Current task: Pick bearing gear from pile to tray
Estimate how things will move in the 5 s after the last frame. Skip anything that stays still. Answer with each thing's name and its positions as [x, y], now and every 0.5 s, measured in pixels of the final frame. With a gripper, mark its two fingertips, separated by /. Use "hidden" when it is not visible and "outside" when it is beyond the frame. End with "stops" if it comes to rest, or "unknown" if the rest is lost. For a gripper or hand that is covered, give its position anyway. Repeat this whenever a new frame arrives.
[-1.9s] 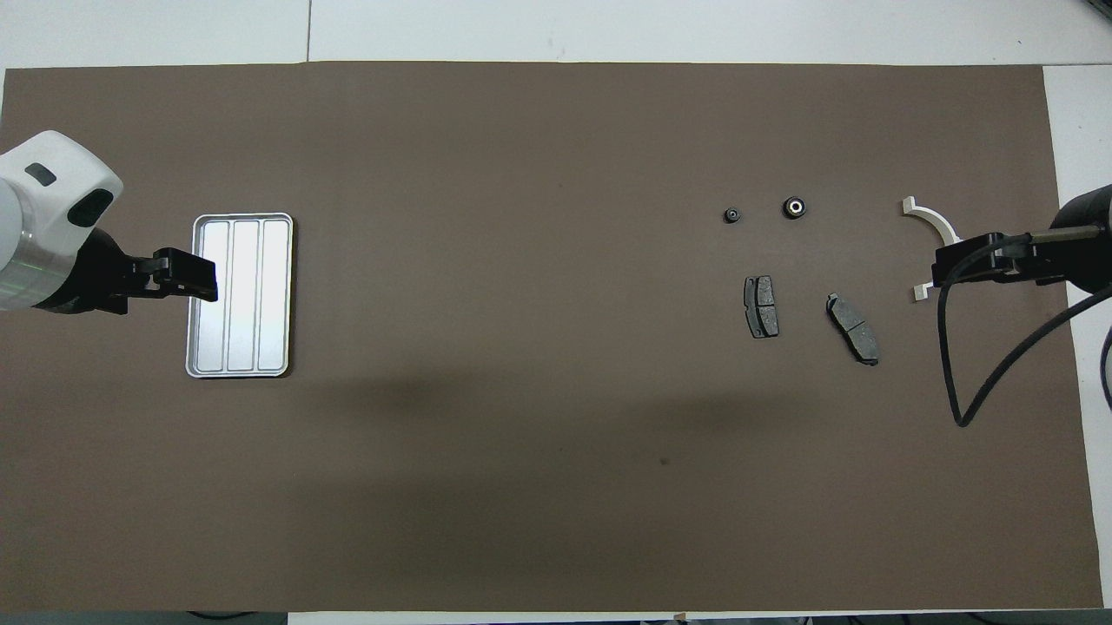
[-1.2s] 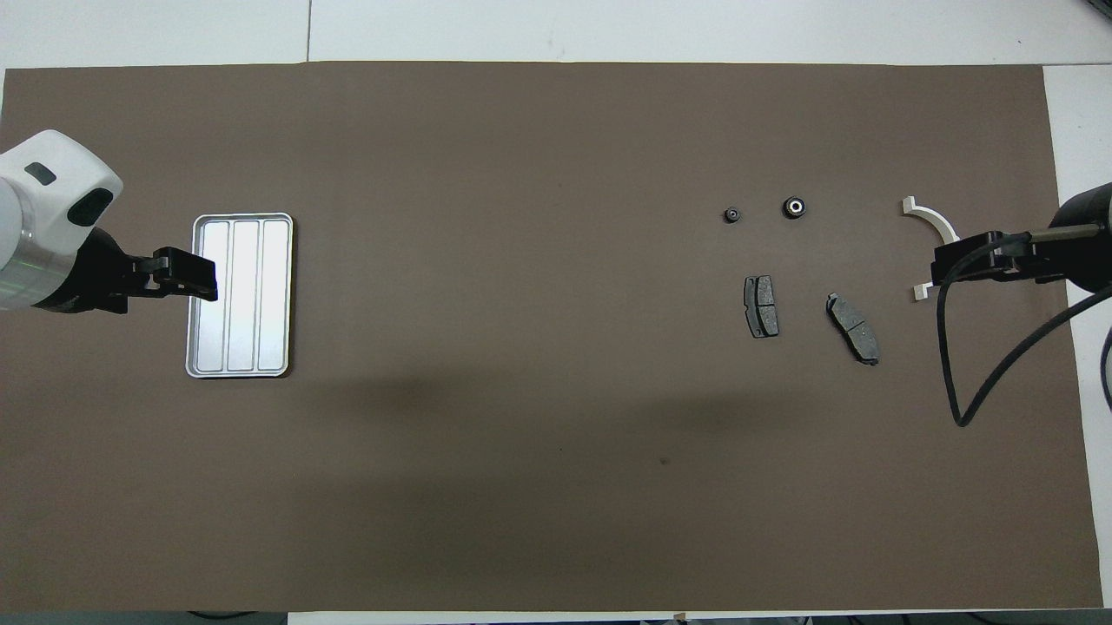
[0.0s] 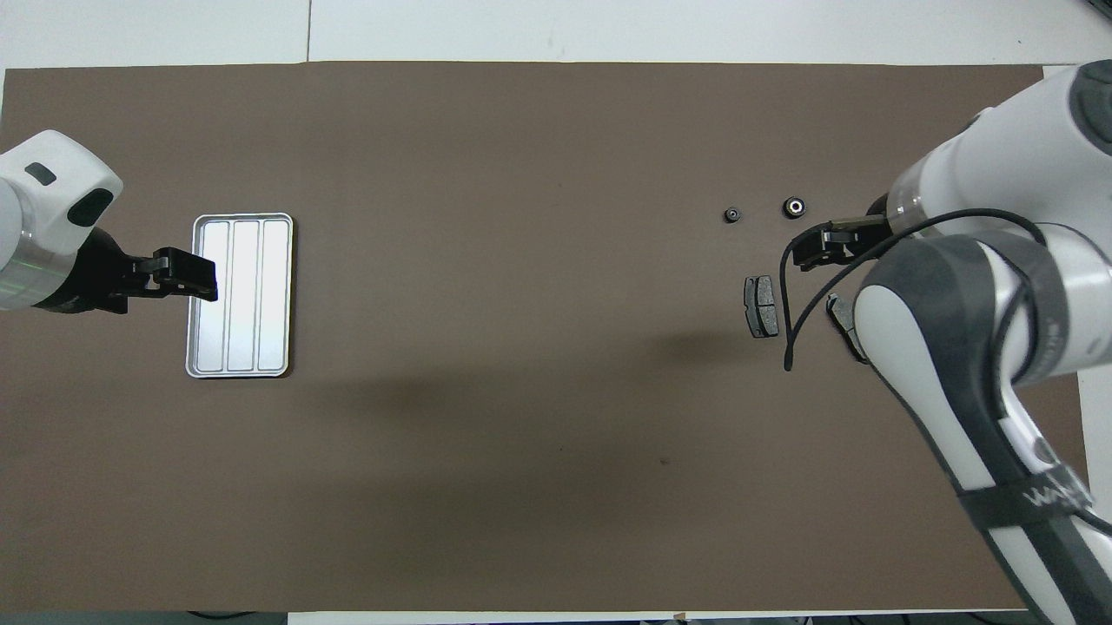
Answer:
robot's right gripper: [885, 259]/[807, 261] [811, 237]/[746, 235] [766, 221]/[707, 215] [757, 214]/[708, 207] [744, 211]/[720, 207] [743, 213]/[728, 211] [749, 211]/[729, 210] [556, 285]/[537, 277] [490, 313]/[475, 305] stops

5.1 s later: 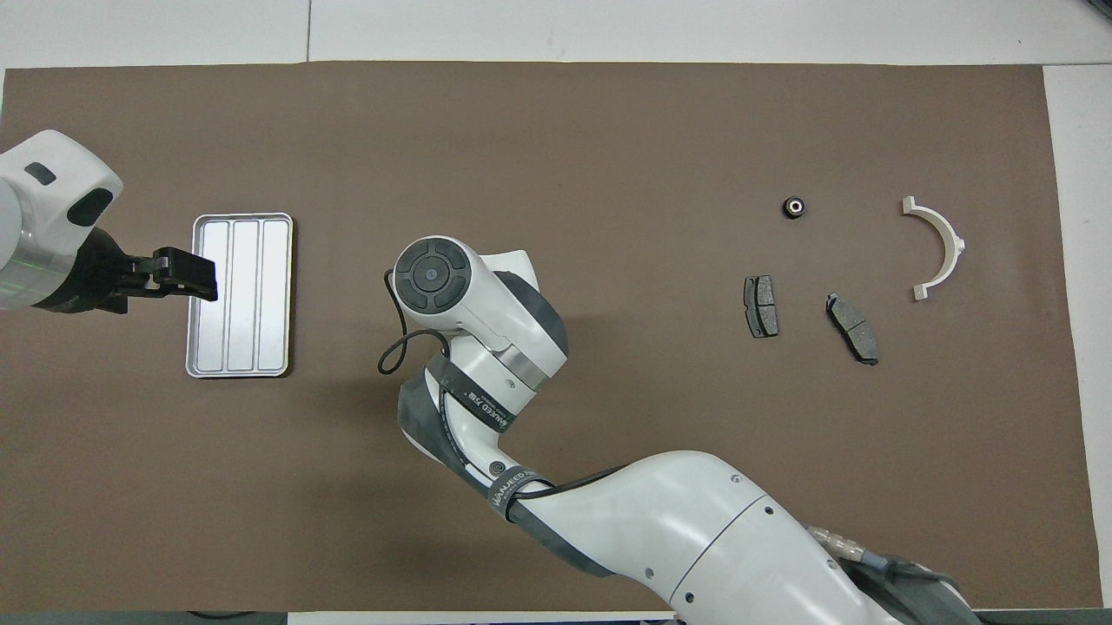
small black bearing gear: hidden hidden [483, 319] [483, 319] hidden hidden hidden hidden hidden hidden [237, 295]
robot's left gripper: [207, 289]/[122, 301] [207, 288]/[122, 302] [234, 275]/[152, 299] [428, 279]/[365, 311] [515, 328]/[462, 356] [510, 317]/[463, 344] [505, 313]/[463, 338] [495, 315]/[469, 331] [472, 312]/[459, 320] [304, 288]/[287, 294] [236, 300]/[220, 303]
robot's right gripper: [489, 316]/[475, 309] [526, 314]/[486, 292] [719, 205]/[645, 194] [840, 174]/[770, 171] [834, 208]/[772, 202] [820, 206]/[761, 200] [813, 206]/[765, 201] [801, 203]/[780, 200] [805, 209]/[783, 207] [827, 208]/[802, 206] [675, 258]/[646, 250]

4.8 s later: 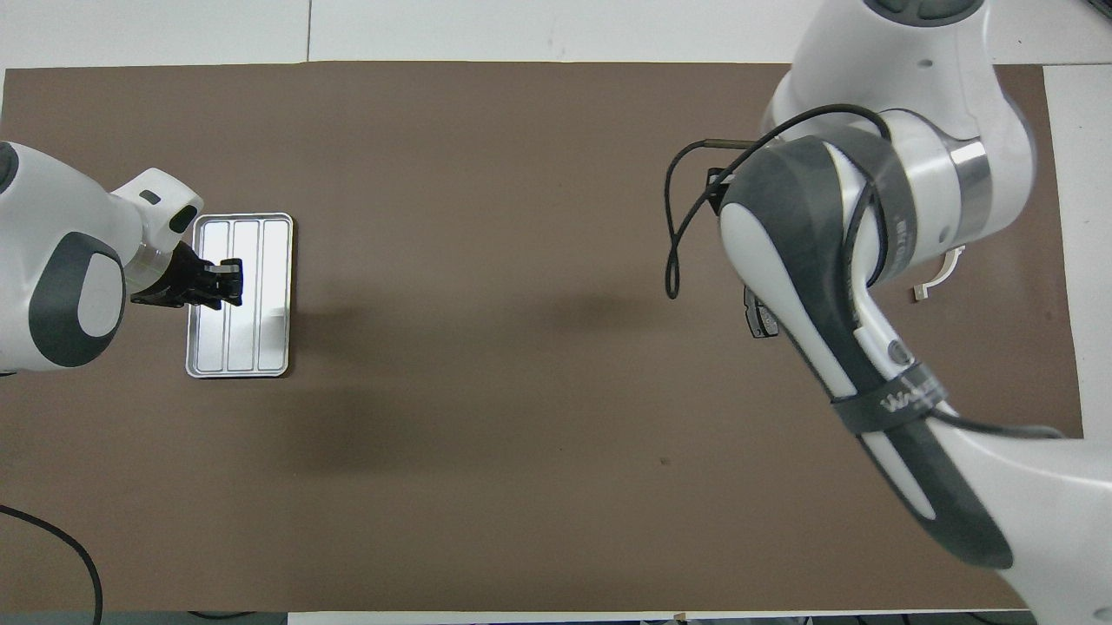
small black bearing gear: [236, 286] [239, 306] [242, 325] [243, 332] [240, 333] [240, 333] hidden hidden [240, 333] stops
robot's left gripper: [234, 295]/[217, 299] [236, 319]/[220, 322] [239, 329]/[223, 331] [242, 332]/[226, 334] [248, 334]/[221, 338] [270, 309]/[224, 320] [345, 310]/[294, 327] [459, 294]/[412, 319] [502, 300]/[459, 325] [503, 297]/[466, 319] [503, 300]/[476, 316]
robot's right gripper: [765, 228]/[736, 224] [571, 295]/[545, 282] [505, 315]/[483, 303] [503, 306]/[484, 295] [504, 304]/[485, 293] [516, 309]/[475, 284] [558, 275]/[507, 244] [703, 209]/[642, 197] [798, 181]/[732, 176] [855, 171]/[784, 176] [953, 188]/[870, 200]

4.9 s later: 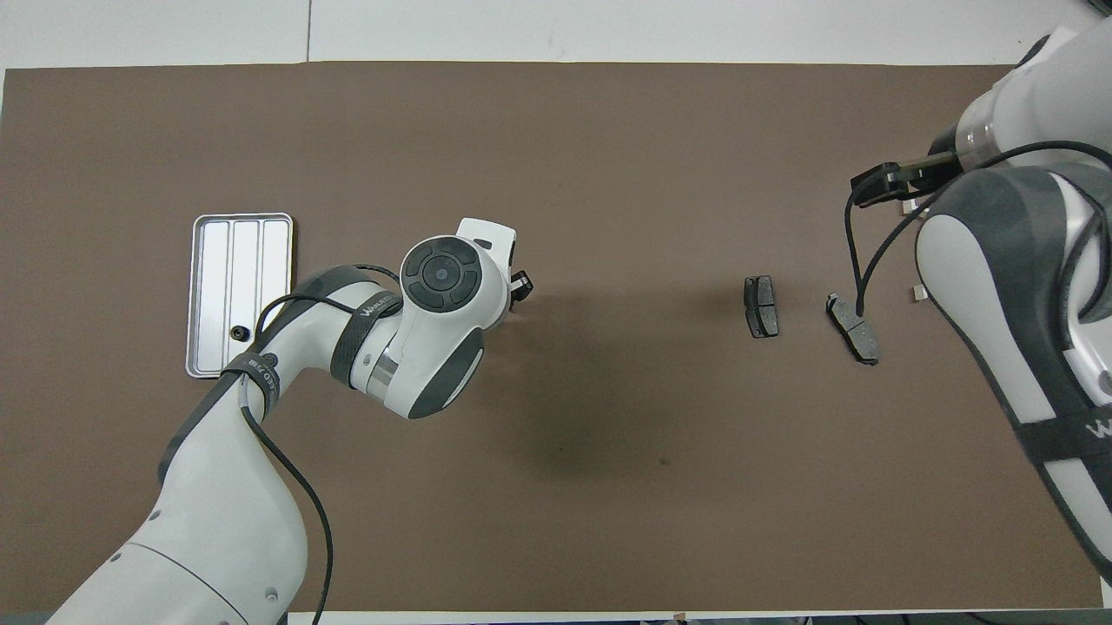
larger black bearing gear: hidden hidden [283, 254] [257, 261] [246, 270] stops
robot's left gripper: [503, 300]/[476, 317] [486, 295]/[468, 307] [319, 260]/[297, 269] [243, 264]/[221, 271] [246, 269]/[224, 275] [251, 274]/[228, 281] [229, 261]/[165, 281] [145, 297]/[62, 318] [143, 313]/[55, 331] [147, 292]/[57, 307] [143, 280]/[53, 295]
robot's right gripper: [943, 184]/[861, 196] [1021, 241]/[926, 252] [1055, 271]/[957, 279] stops

